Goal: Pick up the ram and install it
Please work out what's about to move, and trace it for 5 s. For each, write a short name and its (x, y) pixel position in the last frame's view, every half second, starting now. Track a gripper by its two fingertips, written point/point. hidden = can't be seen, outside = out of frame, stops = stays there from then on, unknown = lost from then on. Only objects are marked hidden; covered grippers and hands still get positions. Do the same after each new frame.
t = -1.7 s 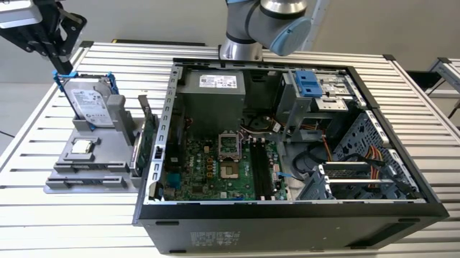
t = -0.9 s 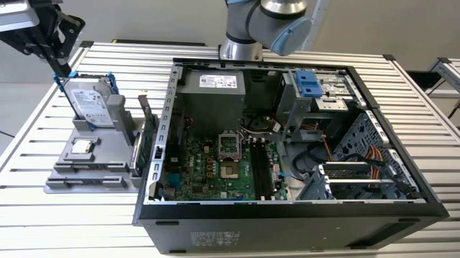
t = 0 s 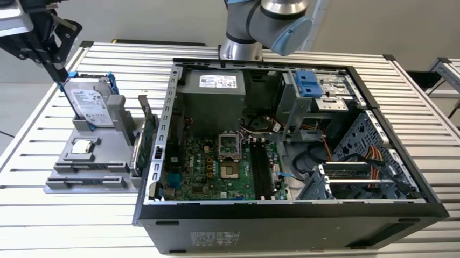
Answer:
gripper: (61, 78)/(61, 78) (59, 81)/(59, 81) (58, 84)/(58, 84) (56, 86)/(56, 86) (54, 89)/(54, 89) (52, 92)/(52, 92) (50, 95)/(50, 95) (48, 98)/(48, 98) (46, 101)/(46, 101) (44, 104)/(44, 104) (43, 107)/(43, 107)

